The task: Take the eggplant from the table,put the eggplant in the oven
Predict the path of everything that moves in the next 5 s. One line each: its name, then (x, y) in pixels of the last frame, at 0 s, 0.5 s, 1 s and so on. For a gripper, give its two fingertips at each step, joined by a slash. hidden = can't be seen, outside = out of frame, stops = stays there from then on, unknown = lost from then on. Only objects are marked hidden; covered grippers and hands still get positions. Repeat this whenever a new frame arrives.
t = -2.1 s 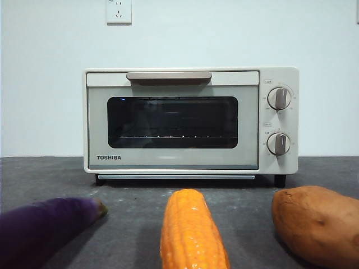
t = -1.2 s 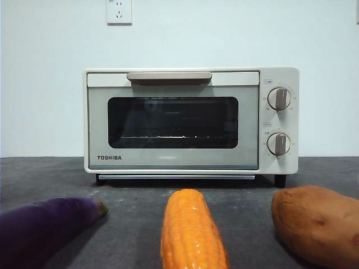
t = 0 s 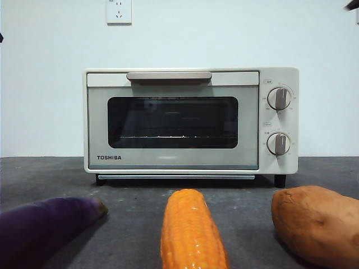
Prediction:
purple eggplant: (43, 230) (43, 230) (43, 230) (46, 233) (95, 180) (208, 18) hidden hidden hidden hidden (282, 32)
oven door with glass window: (173, 120) (173, 120) (173, 120) (173, 120) (173, 120) (173, 120) (173, 120) (172, 127) (168, 179) stops
left gripper: (1, 41)/(2, 38) (2, 41)/(3, 38) (2, 42)/(3, 39) (2, 43)/(3, 39) (11, 38)/(14, 35) (49, 29)/(52, 26) (142, 47)/(145, 44) (162, 73)/(167, 71) (158, 70)/(164, 68) (103, 69)/(108, 67) (45, 116)/(48, 112)
right gripper: (309, 0)/(345, 8) (190, 17)/(242, 65) (64, 97)/(139, 139) (12, 204)/(90, 210) (25, 231)/(75, 223) outside outside outside outside outside outside

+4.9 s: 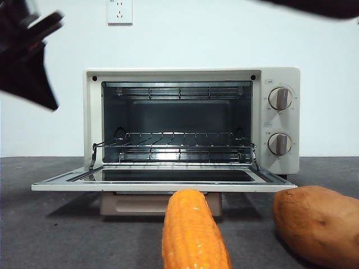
purple eggplant: (320, 6) (190, 96) (197, 125) (201, 128) (203, 128) (203, 128) (203, 128) (204, 126) (204, 122) (200, 119) (196, 120)
oven door with glass window: (167, 180) (167, 180) (167, 180) (167, 180) (167, 180) (167, 180) (167, 180) (168, 175) (171, 152) (175, 122) (175, 120)
left gripper: (54, 110)/(58, 107) (22, 128)/(26, 124) (22, 127)/(26, 123) (23, 130)/(27, 126) (27, 170)/(32, 166) (37, 206)/(43, 201) (46, 203)/(51, 198) (52, 194)/(57, 189) (68, 158)/(73, 153) (93, 94)/(96, 90) (89, 59)/(92, 55)
right gripper: outside (156, 100)/(163, 91) (168, 132)/(172, 123) (164, 134)/(172, 123) (156, 112)/(165, 102) (138, 10)/(145, 0) outside outside outside outside outside

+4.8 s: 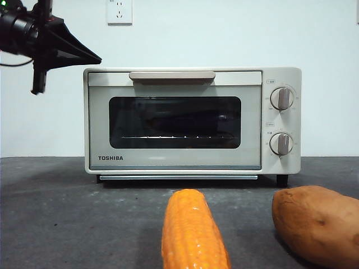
left gripper: (99, 63)/(102, 59) (72, 51)/(76, 48) (26, 36)/(30, 33) outside outside outside outside outside outside outside outside

